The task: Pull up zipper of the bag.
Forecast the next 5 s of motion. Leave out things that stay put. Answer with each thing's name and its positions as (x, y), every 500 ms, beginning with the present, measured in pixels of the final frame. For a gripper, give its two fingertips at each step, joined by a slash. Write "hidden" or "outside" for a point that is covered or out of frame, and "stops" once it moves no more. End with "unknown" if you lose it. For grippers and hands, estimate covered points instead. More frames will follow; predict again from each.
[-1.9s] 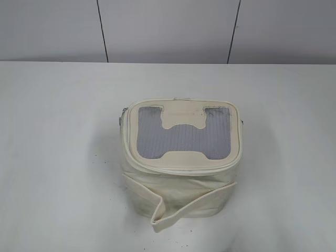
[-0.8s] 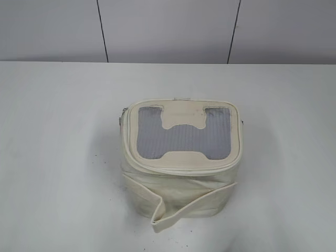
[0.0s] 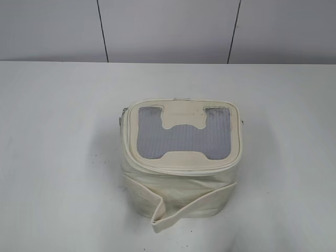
metal ring zipper pull: (122, 117) (122, 117) (122, 117) (122, 117) (122, 117) (121, 118) (117, 120) (115, 119) (116, 119) (116, 118) (118, 116)
robot's left gripper: outside outside (37, 107)/(48, 107) (82, 112)/(89, 116) (83, 100)/(91, 104) (84, 102)/(93, 107) (84, 102)/(96, 107) (89, 106)/(100, 122) (99, 94)/(110, 115) (103, 104)/(111, 126) (116, 108)/(123, 128)
robot's right gripper: outside outside/(227, 12) (276, 90)/(303, 72) (205, 78)/(214, 65) (150, 98)/(157, 84) (143, 104)/(150, 92) (145, 109)/(147, 107) stops

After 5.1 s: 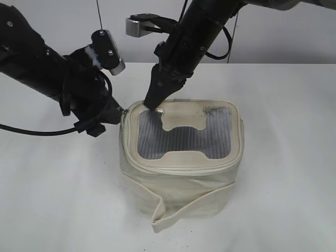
metal ring zipper pull: (119, 116) (116, 125) (112, 141) (138, 163) (185, 184) (201, 190) (194, 194) (187, 189) (191, 191) stops
robot's left gripper: (118, 110)/(122, 121) (117, 132)/(117, 132) (102, 152)/(102, 152) (113, 200)/(113, 200) (182, 213)/(182, 213) (201, 209)/(201, 209) (191, 218)/(195, 228) (148, 151)/(158, 174) (118, 83)/(132, 96) (163, 72)/(177, 81) (207, 83)/(221, 90)
robot's right gripper: (146, 108)/(147, 107) (147, 108)/(148, 107) (149, 109)/(150, 108) (149, 109)/(150, 108) (148, 108)/(149, 107) (148, 108)/(149, 107) (148, 108)/(149, 108) (150, 109)/(163, 102) (180, 73)/(195, 67) (243, 81)/(259, 79) (277, 131)/(295, 130)

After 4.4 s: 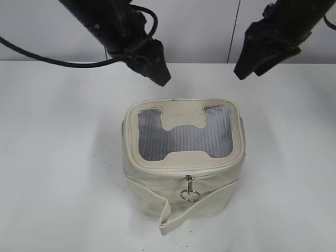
metal ring zipper pull: hidden hidden hidden hidden hidden hidden hidden (247, 151) (250, 148) (253, 148) (250, 158)
robot's left gripper: (154, 72)/(169, 81) (204, 79)/(219, 86) (211, 104)/(225, 113) (216, 114)/(219, 116) stops
robot's right gripper: (237, 78)/(253, 75) (275, 124)/(292, 122) (276, 160)/(296, 161) (272, 157)/(291, 156) (253, 160)/(267, 153) (238, 155)/(250, 144) (231, 146)/(231, 146) (248, 154)/(248, 154) (259, 159)/(259, 159) (263, 166)/(263, 166) (268, 186)/(268, 186)

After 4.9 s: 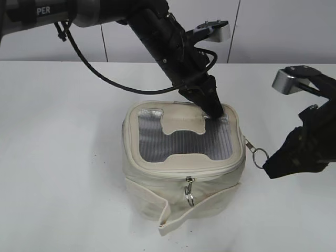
metal ring zipper pull: (258, 155) (227, 169) (196, 183) (174, 194) (186, 194) (196, 194) stops
robot's left gripper: (216, 113)/(218, 115) (216, 114)/(219, 116) (216, 114)/(219, 116) (216, 115)/(219, 116) (215, 111)/(219, 113) (166, 60)/(177, 65) outside outside outside outside outside
robot's right gripper: (270, 176)/(270, 176) (276, 215)/(276, 215) (203, 221)/(203, 221) (164, 219)/(164, 219) (186, 202)/(210, 173) (277, 136)/(309, 128) outside outside outside stops

